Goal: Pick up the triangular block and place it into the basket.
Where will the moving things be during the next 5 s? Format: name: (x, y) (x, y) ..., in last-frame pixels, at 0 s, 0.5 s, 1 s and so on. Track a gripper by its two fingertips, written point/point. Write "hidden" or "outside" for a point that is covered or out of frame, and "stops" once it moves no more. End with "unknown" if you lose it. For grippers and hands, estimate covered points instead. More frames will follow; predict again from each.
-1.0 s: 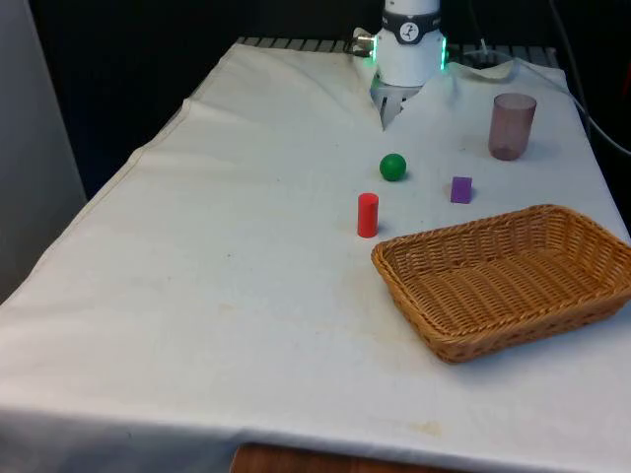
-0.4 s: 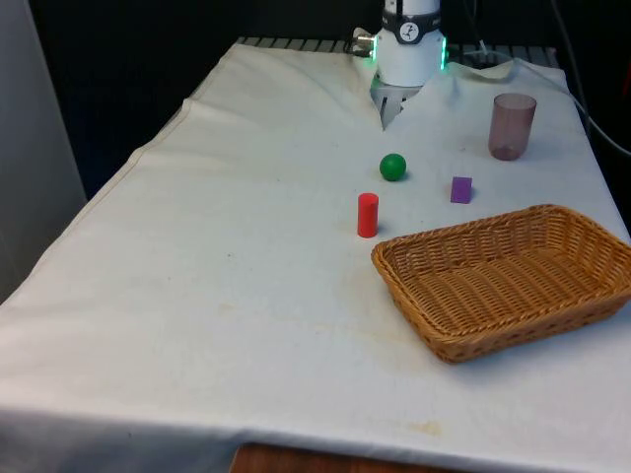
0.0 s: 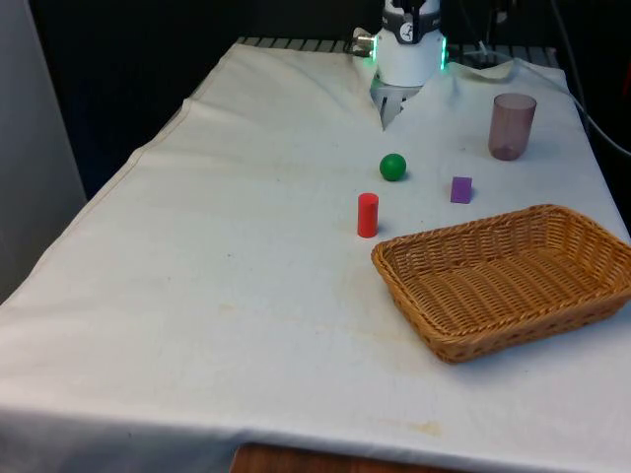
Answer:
purple triangular block: (461, 190) (461, 190) (461, 190) (461, 190) (461, 190) (461, 190) (455, 189) (452, 184) (455, 161) (459, 153) (461, 158)
black two-finger gripper: (415, 42)/(491, 43) (432, 72)/(503, 73) (440, 100)/(509, 102) (443, 126)/(509, 131) (441, 154)/(505, 158) (434, 172)/(494, 178) (437, 184)/(471, 188) (439, 181)/(465, 185) (443, 160)/(468, 163) (445, 152)/(472, 156) (447, 157)/(475, 161)

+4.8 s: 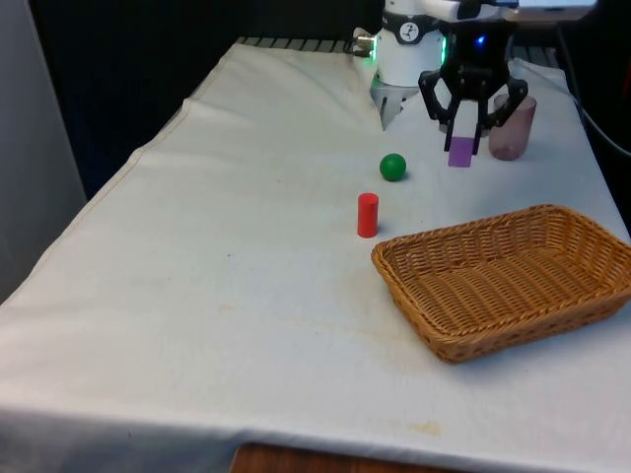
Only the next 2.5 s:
purple triangular block: (460, 152) (462, 169) (472, 214) (485, 254) (490, 274) (481, 276)
black two-finger gripper: (447, 151)/(474, 155) (447, 168)/(477, 171) (456, 212)/(487, 216) (469, 250)/(500, 255) (473, 265)/(524, 272) (463, 261)/(541, 270)

